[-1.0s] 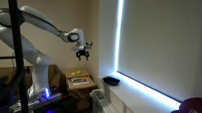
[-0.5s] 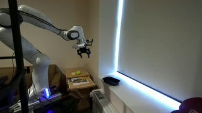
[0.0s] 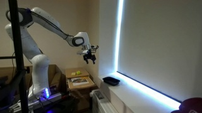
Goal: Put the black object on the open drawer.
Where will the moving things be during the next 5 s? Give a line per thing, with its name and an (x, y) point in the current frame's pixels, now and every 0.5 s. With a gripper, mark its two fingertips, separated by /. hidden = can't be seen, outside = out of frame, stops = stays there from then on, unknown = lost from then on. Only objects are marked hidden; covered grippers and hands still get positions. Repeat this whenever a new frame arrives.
gripper: (94, 63)/(88, 64) (98, 70)/(92, 69) (102, 76)/(98, 74) (109, 75)/(107, 73) (107, 79)/(107, 77) (108, 83)/(111, 81) (109, 85)/(112, 82) (108, 88)/(112, 85) (109, 87)/(111, 86) (112, 87)/(112, 86) (113, 83)/(113, 83)

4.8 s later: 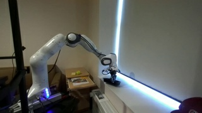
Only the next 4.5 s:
black plastic tray: (112, 82) (103, 79) (95, 77) (91, 76) (86, 76) (83, 77) (79, 79) (78, 80) stops
gripper: (114, 85)/(114, 85) (108, 81)/(108, 80) (98, 78)/(98, 78) (96, 78)/(96, 78) (90, 77)/(89, 76) (86, 77)/(85, 77) (86, 78)/(85, 78) (83, 82)/(83, 82) (83, 84)/(82, 82) (85, 80)/(83, 77)

